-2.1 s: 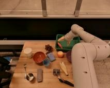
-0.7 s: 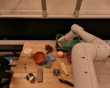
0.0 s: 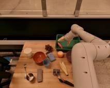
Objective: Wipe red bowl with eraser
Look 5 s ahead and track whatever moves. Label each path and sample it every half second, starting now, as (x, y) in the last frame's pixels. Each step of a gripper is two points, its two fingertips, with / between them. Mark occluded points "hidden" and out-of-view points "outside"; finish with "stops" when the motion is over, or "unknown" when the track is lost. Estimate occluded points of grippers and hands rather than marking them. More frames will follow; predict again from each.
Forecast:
robot's right gripper: (59, 41)/(68, 45) (56, 44)/(65, 47) (52, 49)/(62, 50) (46, 55)/(57, 55) (46, 57)/(57, 55) (45, 58)/(55, 57) (43, 62)/(54, 61) (38, 68)/(50, 66) (35, 74)/(47, 71) (33, 77)/(45, 74) (33, 77)/(45, 74)

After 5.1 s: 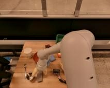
gray rectangular eraser: (40, 75) (40, 75) (40, 75) (40, 75) (40, 75) (39, 76) (39, 76) (41, 75) (45, 69) (49, 64) (49, 58)
small shiny metal cup: (30, 77) (30, 77) (30, 77) (30, 77) (29, 78) (28, 79) stops
robot's right gripper: (34, 76)/(46, 74) (38, 72)/(51, 70) (38, 70)/(51, 68) (35, 71)/(48, 68) (33, 73)/(45, 70) (32, 74)/(44, 71) (37, 74)/(41, 73) (41, 71)/(42, 71) (46, 67)/(47, 67) (50, 61)/(50, 61) (51, 56)/(52, 56)

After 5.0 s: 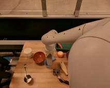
gray rectangular eraser: (49, 58) (44, 54) (41, 54) (41, 54) (39, 54) (37, 54) (37, 56) (39, 55) (37, 55) (39, 56) (41, 55)
robot's right gripper: (51, 56)/(52, 56) (45, 51)/(45, 51) (41, 51)/(42, 51) (41, 51)/(42, 51) (39, 51)/(39, 51) (37, 51)/(38, 50) (37, 54)/(38, 54) (40, 52)/(40, 52) (37, 51)/(38, 51) (38, 55)/(38, 54) (42, 53)/(42, 52)

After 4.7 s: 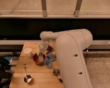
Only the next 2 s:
gray rectangular eraser: (41, 56) (40, 54) (41, 55) (41, 55) (41, 54)
robot's right gripper: (41, 54)/(41, 54) (41, 51)/(41, 51) (38, 52)/(39, 52) (43, 53)/(43, 53) (40, 51)/(41, 51)

